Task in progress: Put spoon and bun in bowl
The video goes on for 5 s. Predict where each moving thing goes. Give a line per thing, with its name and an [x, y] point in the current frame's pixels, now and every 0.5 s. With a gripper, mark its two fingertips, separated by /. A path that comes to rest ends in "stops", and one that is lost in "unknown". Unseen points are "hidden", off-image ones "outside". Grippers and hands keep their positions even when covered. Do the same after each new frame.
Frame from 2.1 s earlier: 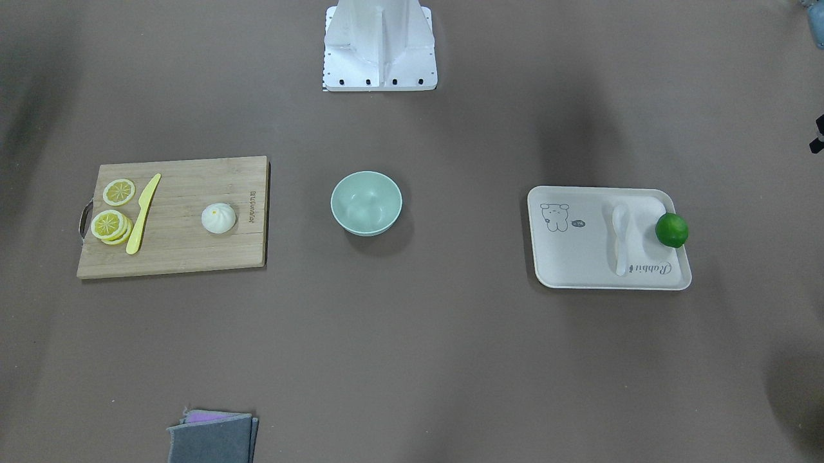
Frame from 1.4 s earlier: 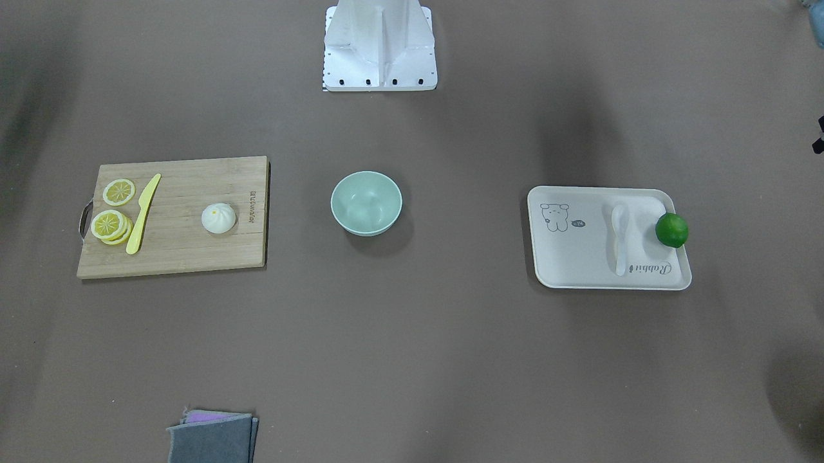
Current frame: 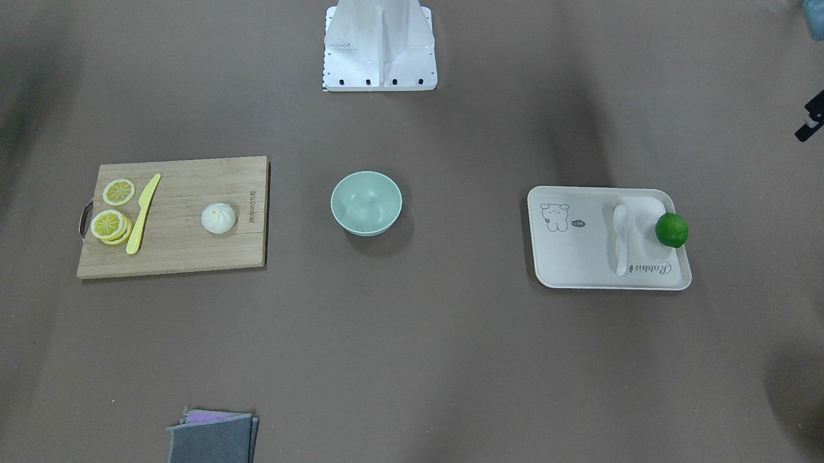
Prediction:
white ceramic spoon: [621, 237] [621, 237] [621, 237] [621, 237] [621, 237] [621, 237] [621, 237] [573, 231] [512, 223] [452, 215] [416, 208]
robot's left gripper: outside/[798, 141] outside/[802, 142] [819, 165]/[776, 155] [724, 212]/[679, 204] [658, 247]/[615, 239] [644, 253]/[607, 244] [634, 255]/[611, 249] [611, 245]/[603, 243] [539, 234]/[532, 232] [454, 228]/[447, 226] [411, 220]/[404, 218]
robot's right gripper: outside outside outside outside [87, 181]/[41, 195] [153, 185]/[113, 199] [167, 184]/[129, 199] [168, 184]/[129, 199] [193, 188]/[155, 203] [230, 195]/[194, 209] [234, 205]/[206, 216]

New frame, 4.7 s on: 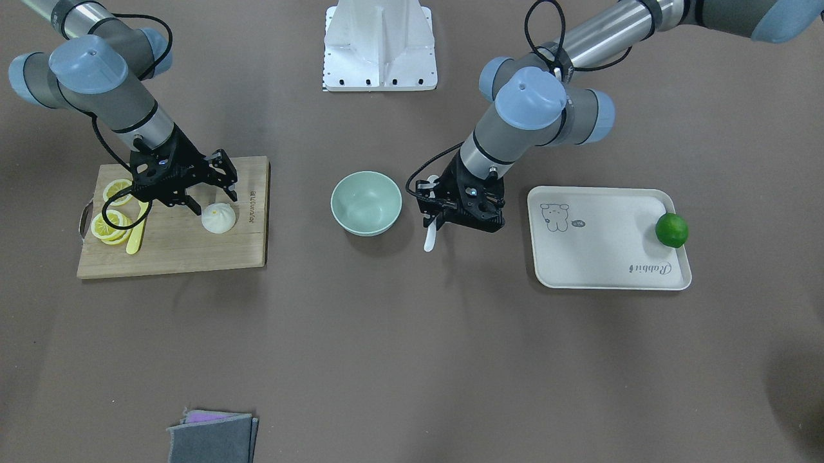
white ceramic spoon: [431, 212] [409, 206] [388, 200] [368, 190] [363, 187] stops
white steamed bun: [218, 217] [218, 217] [223, 217] [238, 219] [267, 215] [297, 211] [335, 203] [345, 202] [354, 202] stops
robot's left gripper: [435, 226]/[428, 225] [407, 219]/[399, 217] [390, 215]/[383, 213] [371, 205]/[363, 203] [371, 197]/[343, 190] [413, 191]/[368, 176] [546, 186]/[502, 166] [618, 187]/[576, 170] [679, 195]/[637, 181] [764, 194]/[720, 182] outside/[798, 169]
robot's right gripper: [235, 199]/[201, 212] [233, 208]/[207, 217] [226, 211]/[220, 213] [239, 211]/[234, 213] [261, 209]/[256, 211] [299, 203]/[294, 205] [350, 191]/[345, 193] [364, 177]/[331, 189] [256, 166]/[203, 179] [77, 182]/[17, 198] outside

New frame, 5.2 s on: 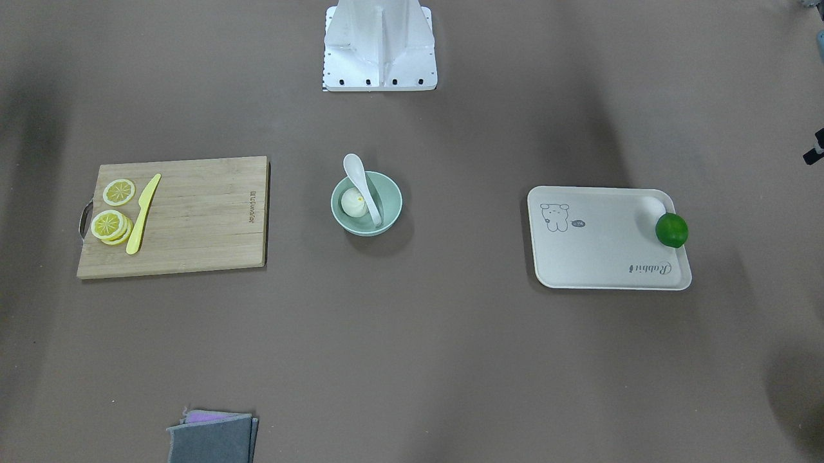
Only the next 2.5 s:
robot's left gripper: outside/[805, 162] outside/[812, 166] outside outside outside outside

